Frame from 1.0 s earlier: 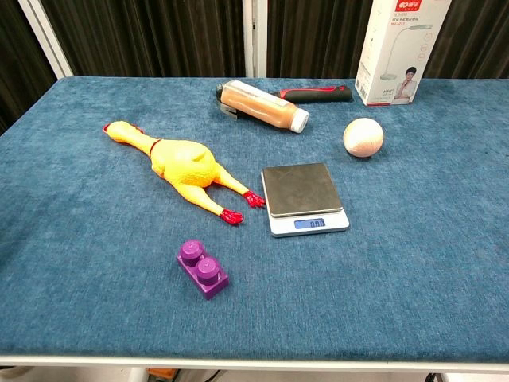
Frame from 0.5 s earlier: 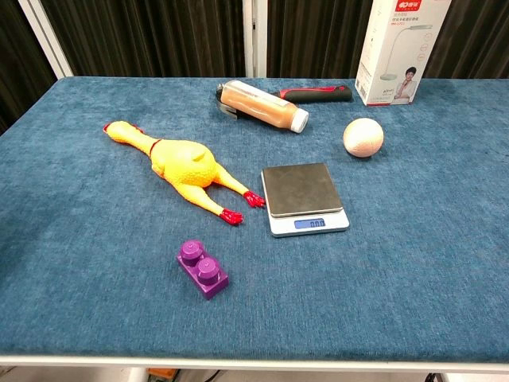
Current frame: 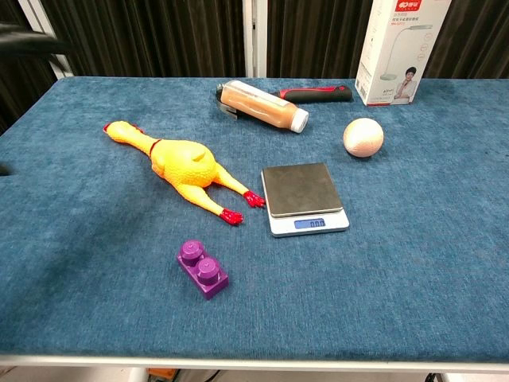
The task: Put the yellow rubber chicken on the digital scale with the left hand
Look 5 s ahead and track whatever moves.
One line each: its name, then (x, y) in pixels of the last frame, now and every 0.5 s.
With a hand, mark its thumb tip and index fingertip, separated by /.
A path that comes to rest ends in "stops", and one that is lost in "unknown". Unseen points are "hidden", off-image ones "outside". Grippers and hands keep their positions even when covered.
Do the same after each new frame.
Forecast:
yellow rubber chicken: (182, 166) (182, 166) (182, 166) (177, 169) (191, 131) (258, 146) (309, 169) (323, 173) (324, 181) stops
five-fingered robot hand: (9, 170)/(73, 49) (152, 175)/(213, 91) (165, 193)/(224, 127) (161, 188)/(192, 150) (179, 153)/(204, 107) (237, 167)/(270, 116) (291, 192)/(319, 146) (306, 196)/(332, 151) (306, 205)/(340, 156) (289, 201)/(349, 133) (242, 170)/(298, 90)

